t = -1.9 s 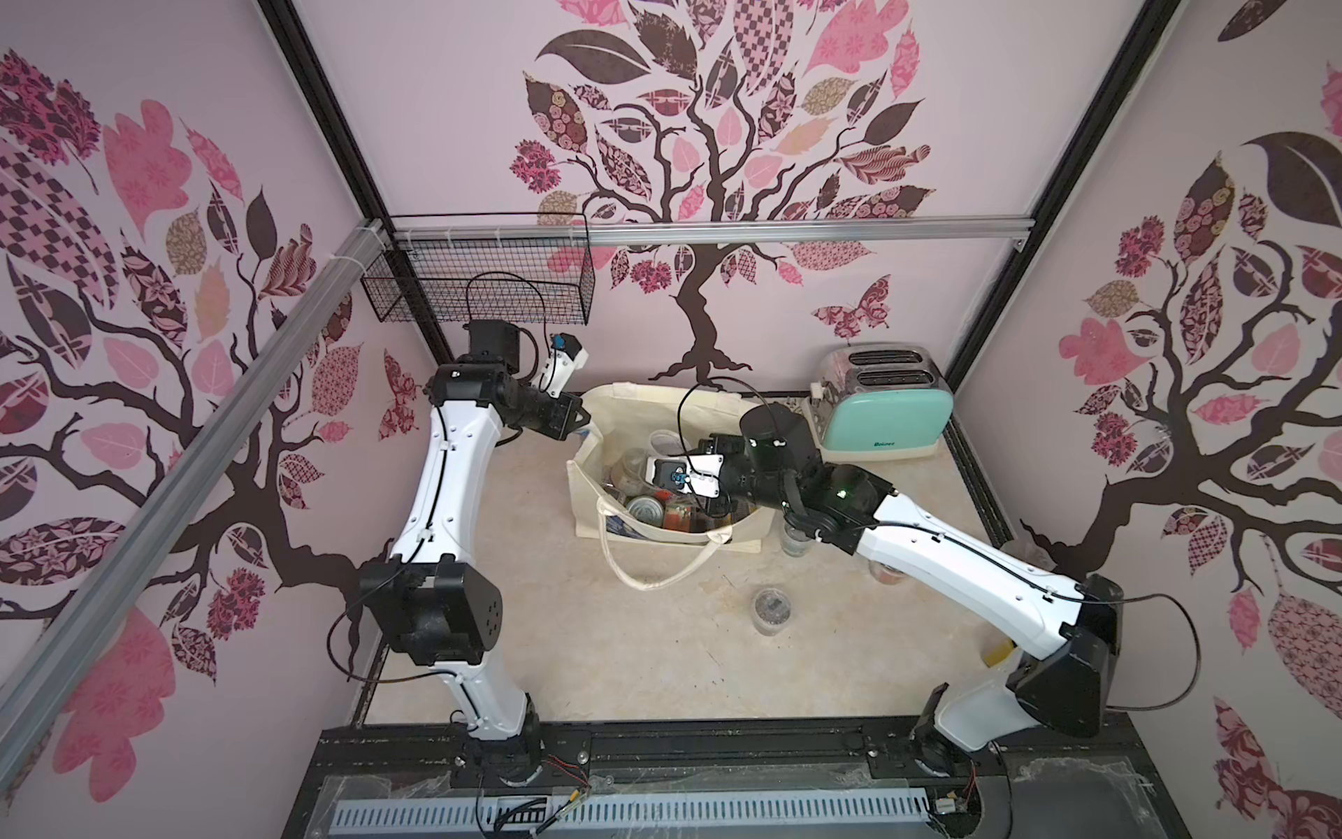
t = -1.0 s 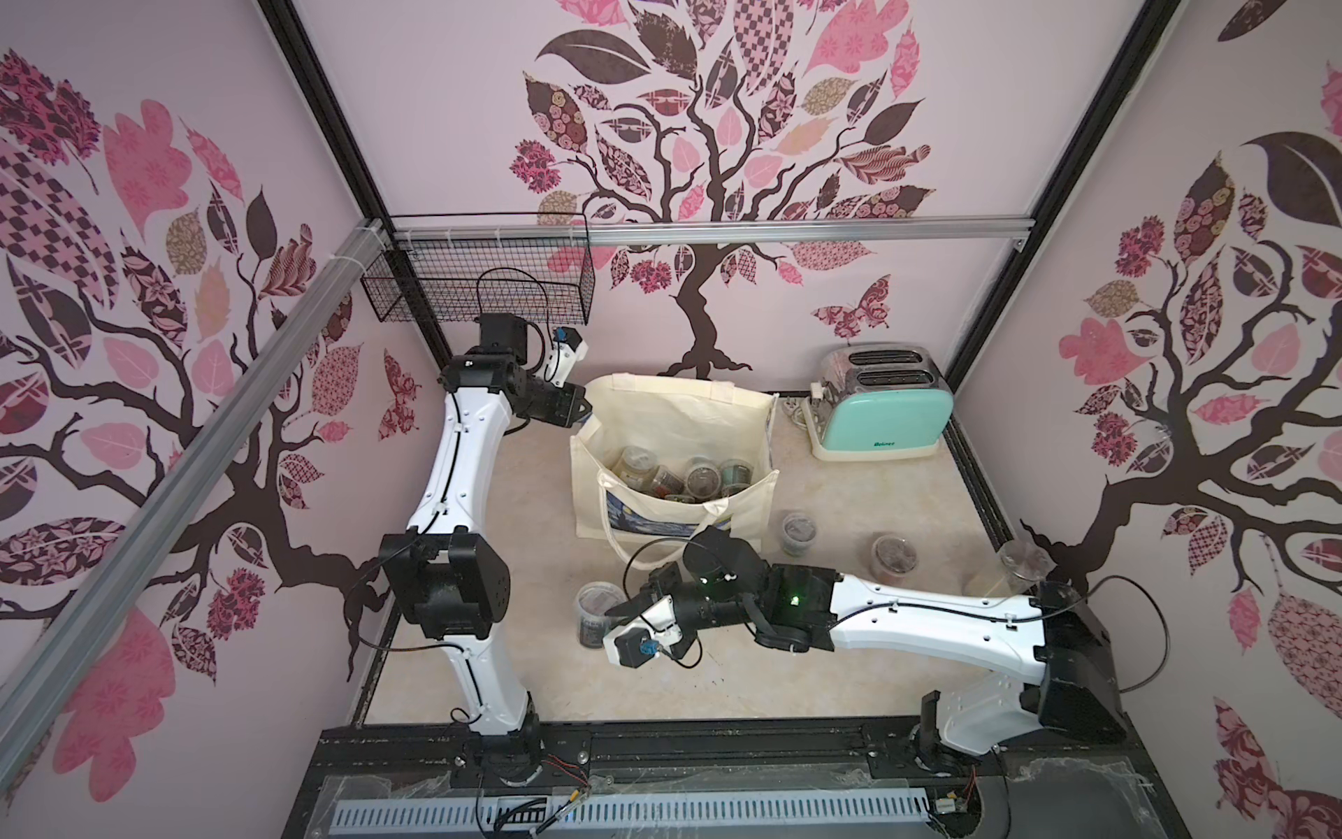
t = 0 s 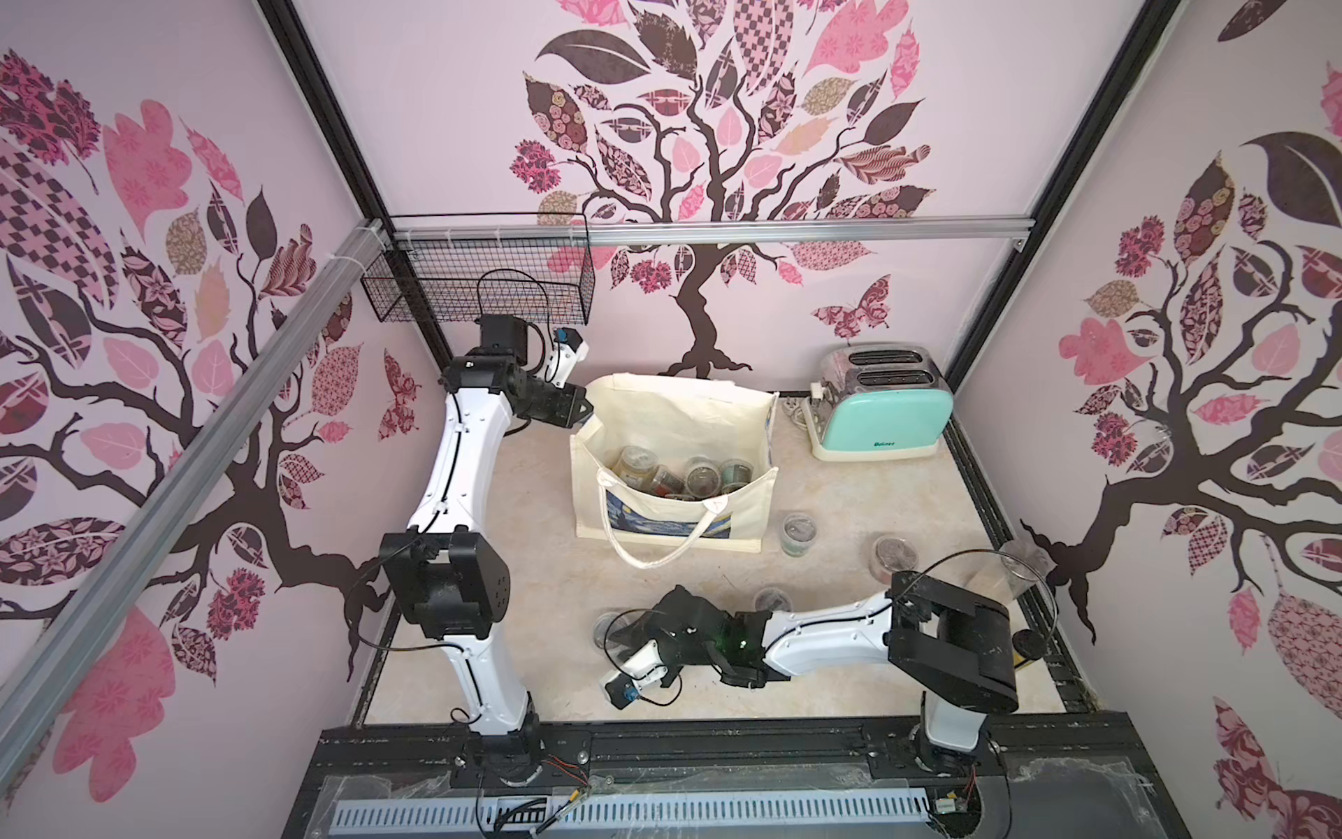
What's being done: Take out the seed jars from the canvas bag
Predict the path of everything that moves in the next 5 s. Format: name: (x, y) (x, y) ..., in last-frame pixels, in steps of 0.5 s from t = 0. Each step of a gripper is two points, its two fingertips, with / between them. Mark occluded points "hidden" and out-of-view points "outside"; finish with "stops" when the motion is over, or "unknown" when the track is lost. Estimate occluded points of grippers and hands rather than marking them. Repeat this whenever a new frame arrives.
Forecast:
cream canvas bag: (673, 466) (673, 468) (673, 480) (677, 490) (683, 497) stops
robot's left gripper: (585, 408)/(587, 409) (585, 411)/(587, 412) (584, 427)/(586, 428) (585, 444)/(587, 445) (589, 444)/(591, 446) (611, 434)/(613, 436) (612, 447)/(614, 449) (606, 455)/(608, 457) stops
robot's right gripper: (619, 657)/(611, 639) (616, 654)/(606, 630) (612, 531)/(616, 499) (646, 513)/(648, 482) (671, 572)/(667, 539) (668, 559)/(672, 517) (648, 517)/(682, 476) (628, 489)/(675, 473) (624, 489)/(673, 483) (622, 483)/(670, 483) (616, 484)/(659, 481)

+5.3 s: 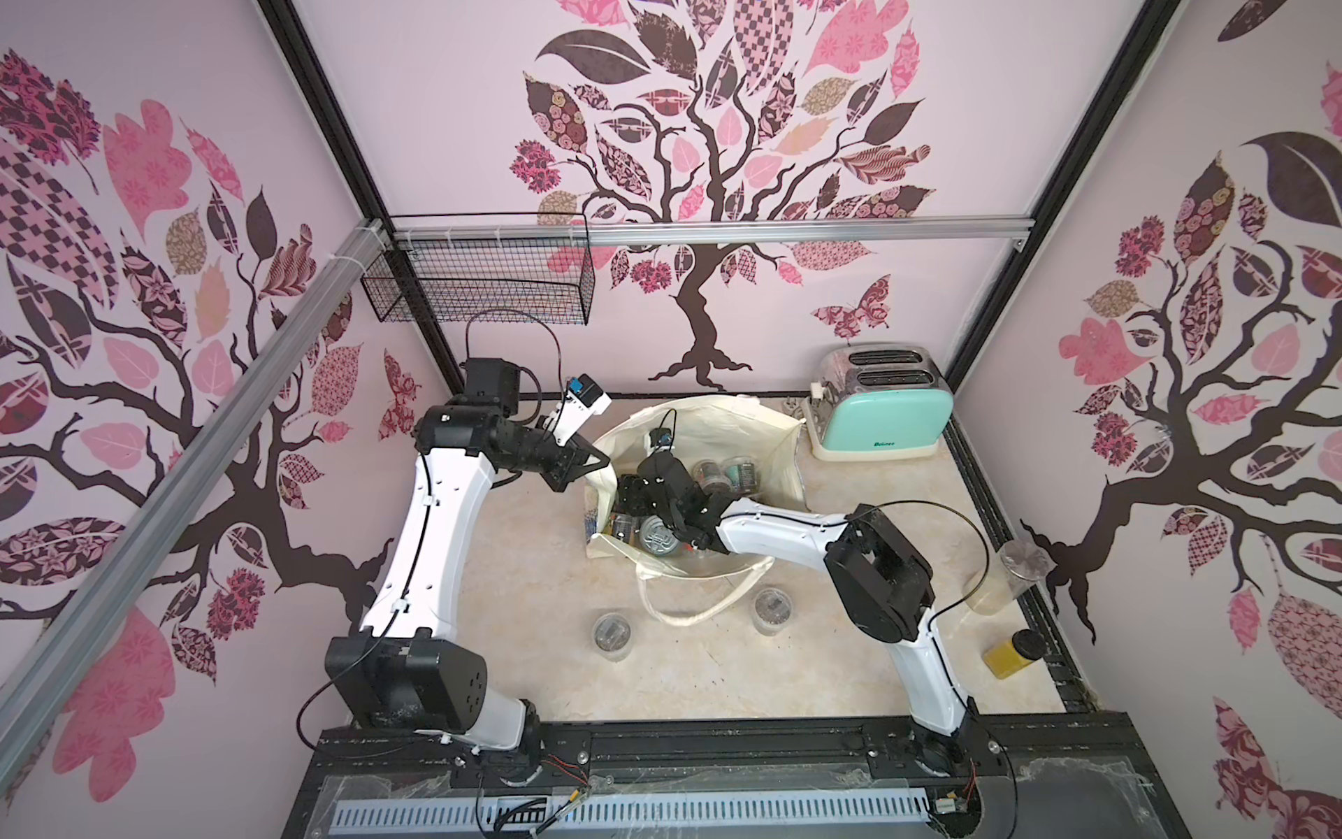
cream canvas bag: (690, 495) (690, 495) (688, 495) (683, 480) (678, 463) stops
clear jar of yellow seeds: hidden (652, 482) (658, 477) (662, 478) (665, 501) (673, 573) (693, 627) stops
robot's left gripper: (603, 459)/(605, 461) (598, 460)/(599, 462) (597, 462)/(599, 464) (597, 442)/(599, 444) (585, 403)/(598, 408) (567, 401)/(600, 413) (549, 410)/(596, 428) (538, 449)/(587, 463) (544, 450)/(591, 451) (545, 426)/(589, 416) (550, 421)/(587, 408)
robot's right gripper: (619, 480)/(653, 478) (633, 474)/(665, 474) (650, 464)/(679, 468) (653, 445)/(680, 445) (650, 488)/(670, 469) (652, 585)/(663, 547) (676, 642)/(685, 602) (670, 639)/(680, 600) (676, 658)/(688, 601) (659, 598)/(681, 536) (605, 523)/(634, 463)

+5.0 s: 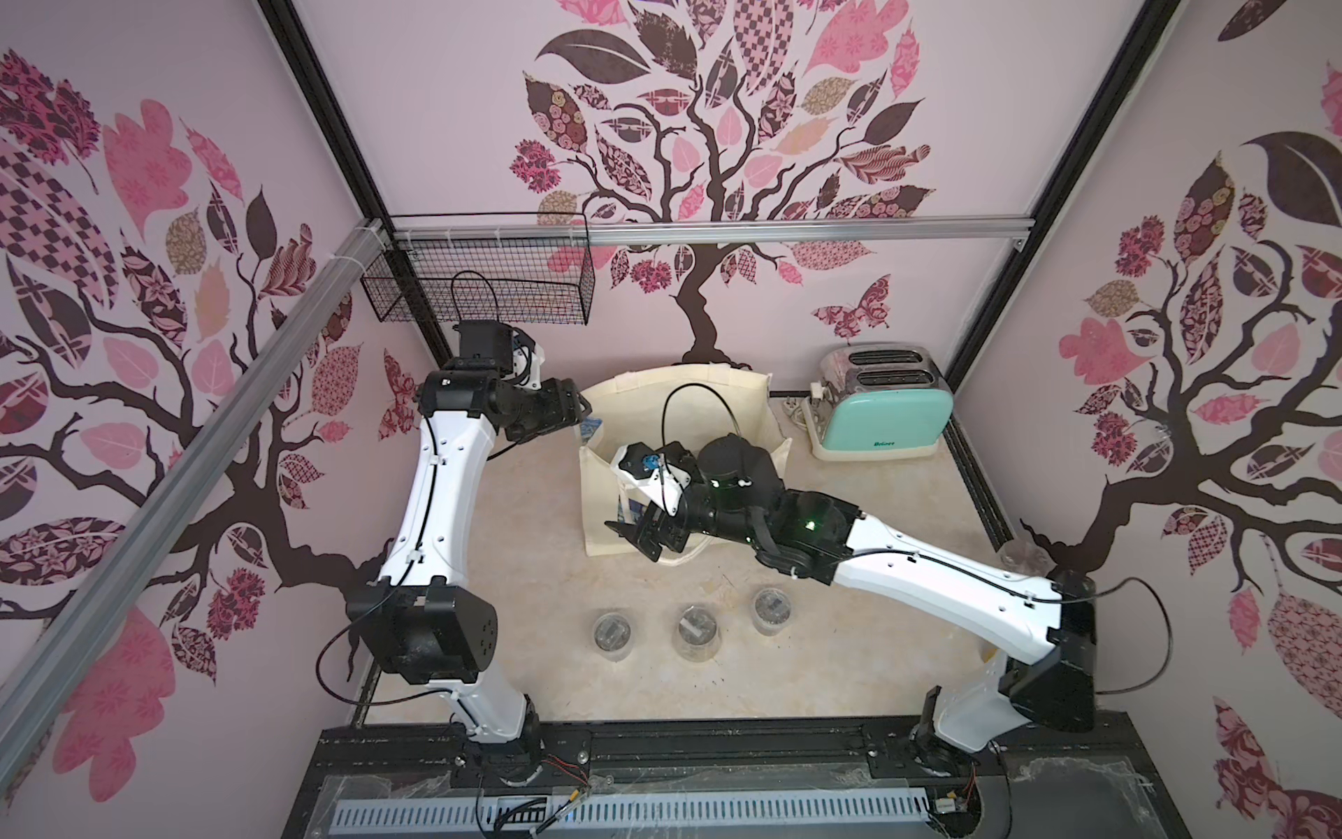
cream canvas bag: (679, 461) (679, 463) (682, 463) (687, 465) (691, 480) (689, 492) stops
seed jar with red label: hidden hidden hidden hidden (711, 466) (709, 471) hidden hidden hidden (688, 480) (686, 479)
robot's left gripper: (550, 422)/(587, 408) (565, 413)/(590, 404) (601, 404)/(604, 403) (617, 392)/(620, 393) (622, 399)/(624, 400) (617, 421)/(620, 422) (615, 433)/(617, 434) stops
robot's right gripper: (609, 523)/(638, 463) (608, 530)/(619, 494) (626, 563)/(635, 516) (631, 473)/(663, 439) (634, 520)/(668, 502) (636, 553)/(671, 527) (657, 487)/(703, 471) (673, 497)/(718, 471) (677, 484)/(715, 466) (686, 474)/(713, 463) (690, 478)/(710, 470)

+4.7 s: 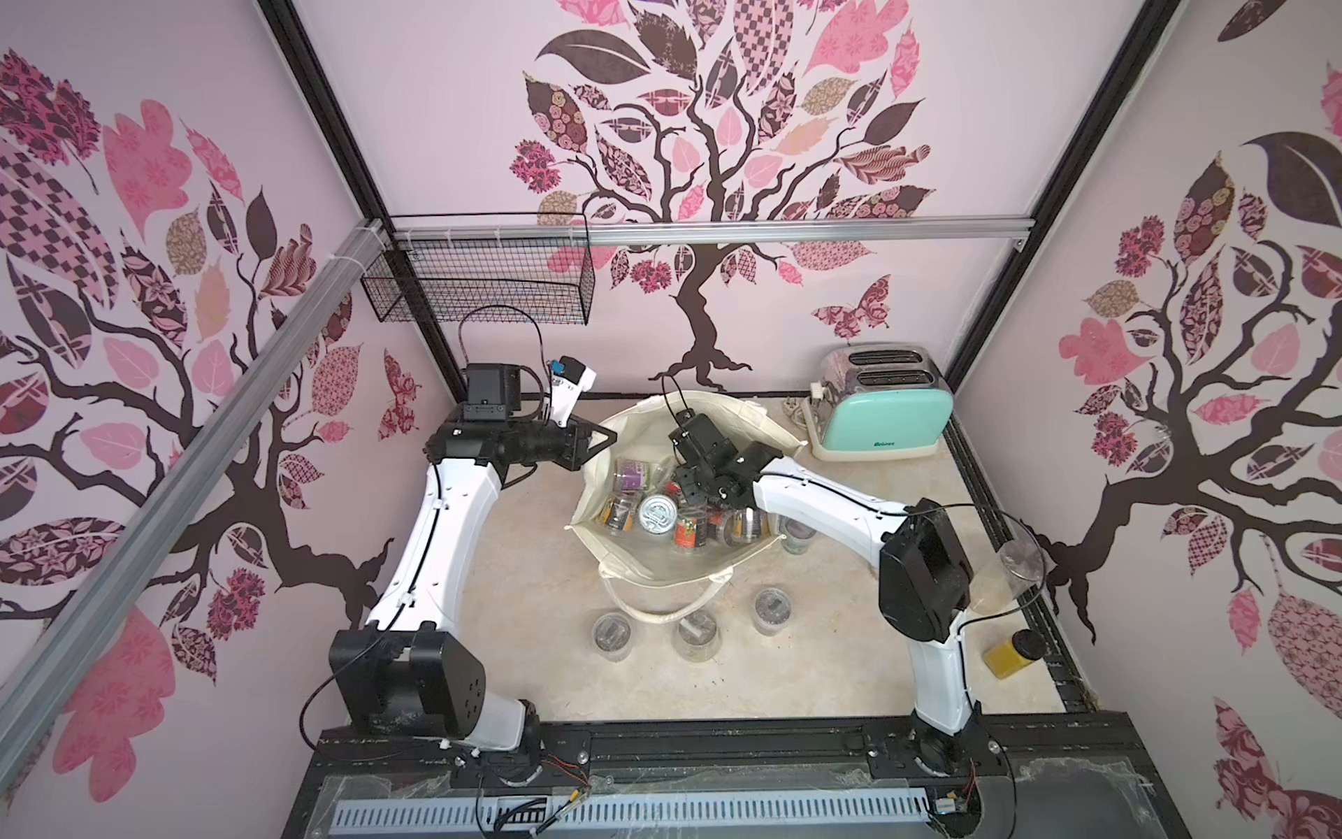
cream canvas bag: (679, 489) (679, 487) (679, 487) (679, 485) (679, 485) (678, 481) (673, 470) (668, 456) (665, 446) (650, 436) (644, 432)
seed jar with red label: (688, 480) (686, 478) (686, 478) (686, 478) (687, 478) (692, 467) (665, 479) (625, 499) (635, 560) (670, 581) (702, 560)
robot's left gripper: (611, 436)/(613, 437) (611, 436)/(614, 437) (612, 437)/(614, 438) (612, 437)/(615, 438) (612, 437)/(614, 438) (611, 432)/(613, 432) (604, 418)/(606, 418) (592, 394)/(595, 394) (582, 379)/(584, 378) (553, 372)/(556, 372) (544, 374)/(546, 374)
robot's right gripper: (687, 477)/(711, 467) (691, 478)/(708, 471) (696, 478)/(708, 473) (696, 477)/(705, 474) (696, 477)/(704, 475) (693, 468)/(701, 467) (682, 445)/(690, 444) (645, 483)/(650, 481) (648, 554)/(653, 551) (680, 587)/(686, 585) (715, 556)/(723, 556)

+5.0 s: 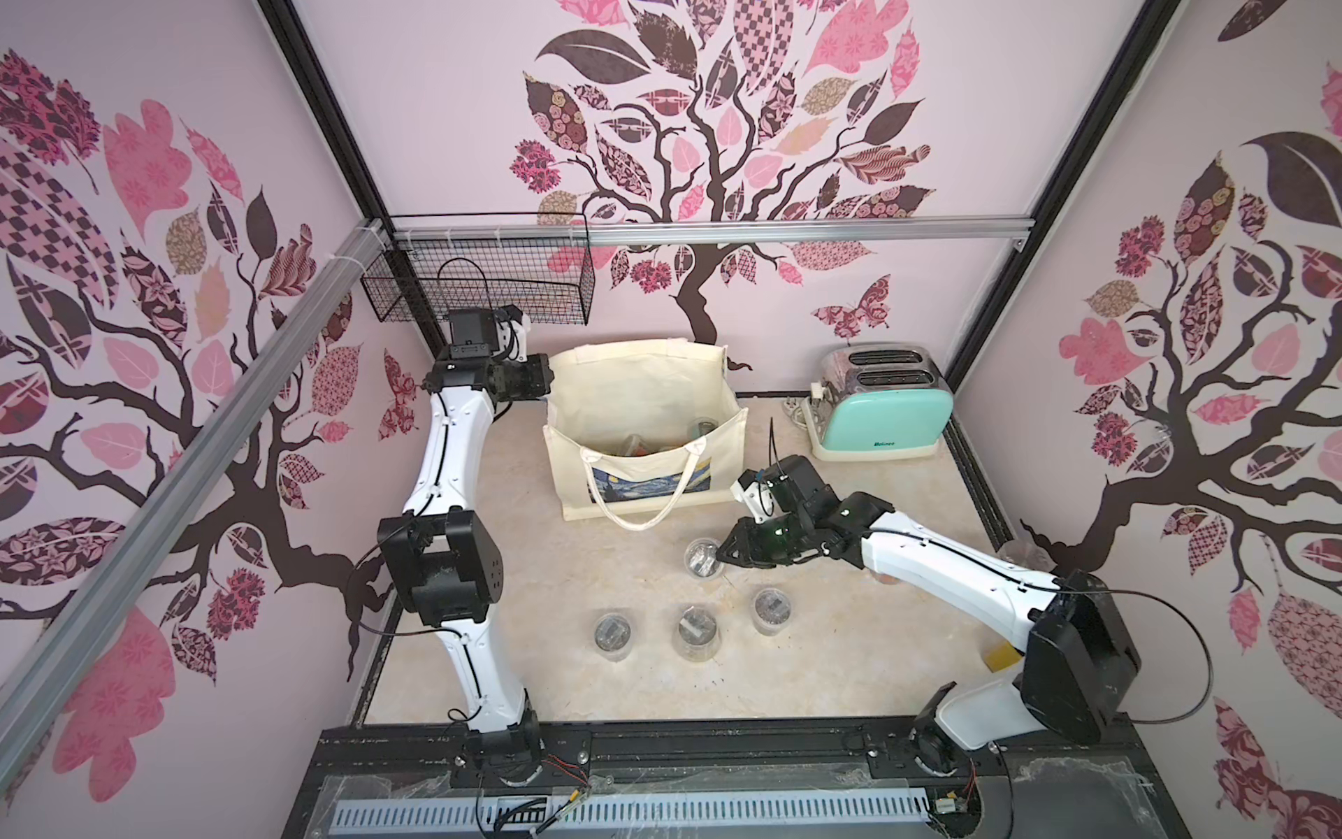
seed jar with red label: (705, 558) (725, 584) stops
robot's left gripper: (544, 375)/(547, 374) (547, 379)/(551, 378) (532, 381)/(561, 380) (524, 409)/(570, 408) (522, 449)/(568, 441) (526, 450)/(566, 434) (533, 450)/(569, 430) (526, 446)/(558, 430) (529, 442)/(566, 423) (515, 414)/(555, 396) (529, 430)/(561, 424)
robot's right gripper: (717, 556)/(725, 557) (725, 568)/(733, 570) (724, 569)/(736, 572) (719, 489)/(751, 484) (741, 436)/(773, 412) (726, 435)/(746, 413) (725, 425)/(731, 417) (730, 459)/(731, 457) (734, 492)/(746, 472) (722, 422)/(739, 394) (665, 410)/(681, 388)

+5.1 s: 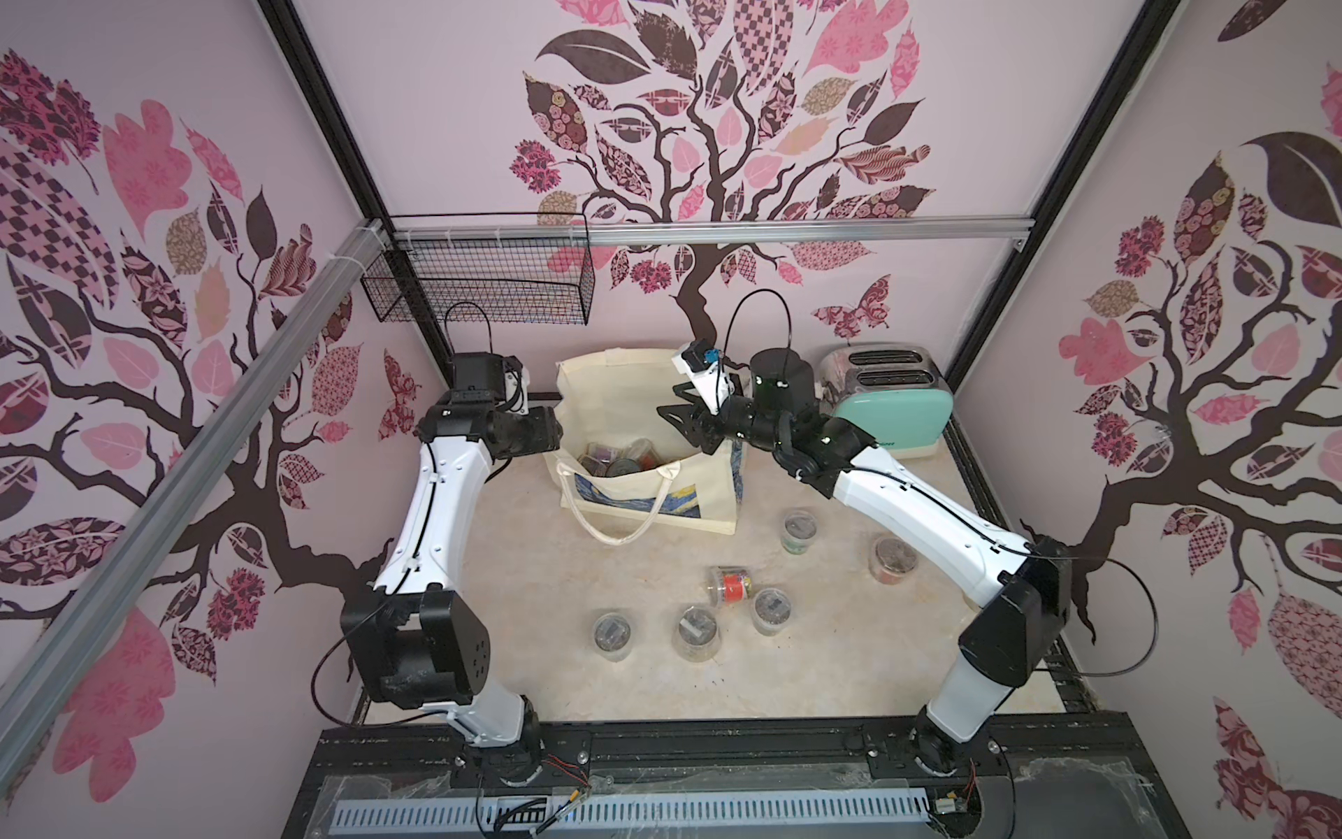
cream canvas bag: (646, 443) (644, 453) (645, 477) (648, 481) (652, 468) (652, 474) (654, 484) (656, 494) stops
robot's left gripper: (528, 437)/(560, 431) (536, 478)/(568, 474) (535, 492)/(579, 486) (526, 470)/(577, 466) (555, 496)/(594, 502) (566, 514)/(603, 521) (572, 528)/(609, 539) (561, 503)/(604, 524) (547, 512)/(592, 528) (565, 529)/(601, 546) (579, 522)/(601, 531)
robot's right gripper: (658, 410)/(674, 391) (638, 461)/(652, 453) (690, 527)/(709, 521) (686, 519)/(710, 512) (651, 487)/(680, 478) (604, 476)/(638, 468) (618, 492)/(654, 486) (645, 511)/(680, 504) (640, 512)/(675, 501) (631, 506)/(676, 485) (640, 516)/(683, 497)

